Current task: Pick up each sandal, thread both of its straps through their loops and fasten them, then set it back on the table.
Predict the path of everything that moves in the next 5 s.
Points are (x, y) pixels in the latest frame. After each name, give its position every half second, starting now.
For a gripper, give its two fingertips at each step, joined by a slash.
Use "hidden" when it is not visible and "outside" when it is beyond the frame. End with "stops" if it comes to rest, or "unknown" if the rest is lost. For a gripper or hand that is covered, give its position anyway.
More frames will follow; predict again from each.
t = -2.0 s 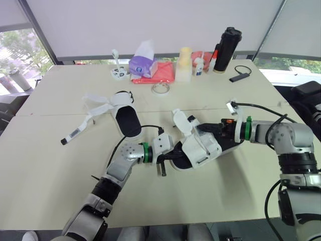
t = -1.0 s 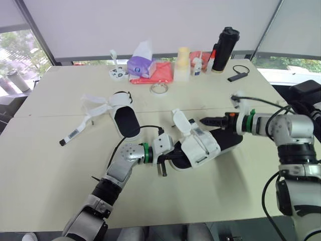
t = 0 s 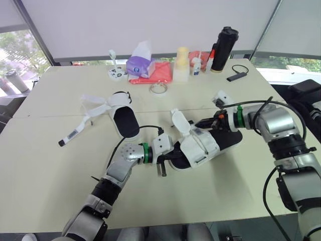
left gripper: (185, 154)/(183, 157) (185, 154)/(183, 157) (184, 153)/(182, 156) (182, 144)/(181, 147) (179, 143)/(178, 146) (174, 148)/(173, 151) (175, 152)/(174, 154) (177, 151)/(176, 154) stops
right gripper: (195, 125)/(196, 126) (194, 131)/(195, 133) (212, 118)/(213, 120) (209, 141)/(210, 144) (208, 149)/(208, 152) (214, 145)/(215, 147) (217, 117)/(218, 120) (196, 108)/(198, 111) (186, 111)/(188, 113) (175, 115)/(178, 118) (176, 97)/(181, 103)

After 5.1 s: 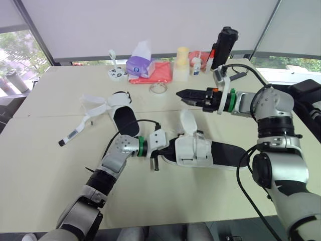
right gripper: (176, 93)/(181, 100) (185, 102)/(188, 104) (190, 123)/(193, 125) (182, 123)/(185, 125) (174, 124)/(177, 126) (169, 122)/(173, 124) (166, 119)/(170, 120) (163, 116)/(167, 118) (165, 105)/(171, 109) (167, 97)/(174, 101) (170, 94)/(175, 97)

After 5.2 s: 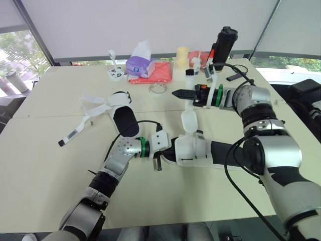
left gripper: (180, 151)/(179, 154) (180, 150)/(179, 153) (179, 149)/(178, 152) (178, 148)/(177, 151) (179, 148)/(178, 151) (180, 149)/(179, 152) (181, 149)/(180, 152) (181, 151)/(180, 154) (180, 154)/(179, 157) (179, 157)/(178, 160) (179, 158)/(178, 161)
right gripper: (172, 93)/(176, 95) (168, 122)/(169, 124) (170, 142)/(173, 147) (173, 153)/(176, 166) (181, 153)/(186, 180) (194, 166)/(203, 190) (201, 173)/(200, 192) (201, 176)/(196, 190) (196, 176)/(192, 184) (191, 175)/(189, 178) (187, 168)/(185, 168)

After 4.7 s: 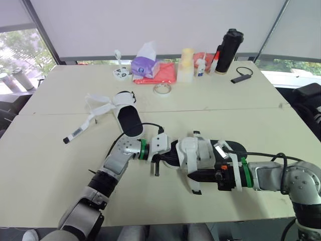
right gripper: (189, 175)/(187, 176) (186, 161)/(184, 162) (182, 147)/(180, 148) (183, 146)/(182, 147) (185, 147)/(184, 149) (186, 155)/(185, 157) (186, 161)/(186, 163) (195, 154)/(195, 173) (203, 166)/(201, 186) (198, 169)/(194, 186) (189, 168)/(184, 182)

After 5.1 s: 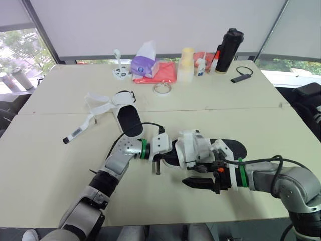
right gripper: (188, 168)/(182, 181) (187, 169)/(180, 181) (186, 175)/(185, 178) (191, 187)/(191, 190) (200, 202)/(201, 205) (192, 177)/(192, 180) (184, 152)/(183, 154) (184, 142)/(180, 148) (186, 137)/(179, 147) (188, 132)/(178, 146) (180, 132)/(181, 136)

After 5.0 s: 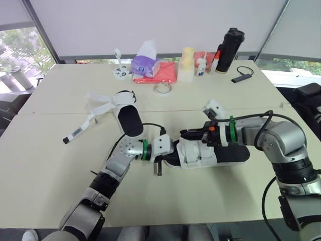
white sandal with black insole: (206, 153) (206, 152) (204, 151) (203, 151) (203, 151) (203, 151) (203, 151) (202, 151) (202, 151) (200, 151) (200, 153)
left gripper: (181, 157)/(180, 160) (181, 157)/(180, 160) (180, 157)/(179, 160) (179, 157)/(178, 160) (179, 158)/(178, 161) (179, 158)/(178, 161) (179, 158)/(178, 161) (178, 157)/(177, 160) (172, 153)/(171, 155) (165, 145)/(164, 147) (163, 142)/(162, 145)
right gripper: (180, 132)/(181, 136) (180, 130)/(181, 135) (181, 127)/(182, 132) (180, 130)/(180, 135) (180, 131)/(179, 137) (185, 121)/(178, 134) (191, 103)/(183, 115) (219, 114)/(213, 133) (212, 125)/(211, 143) (195, 130)/(202, 152) (185, 141)/(194, 155)

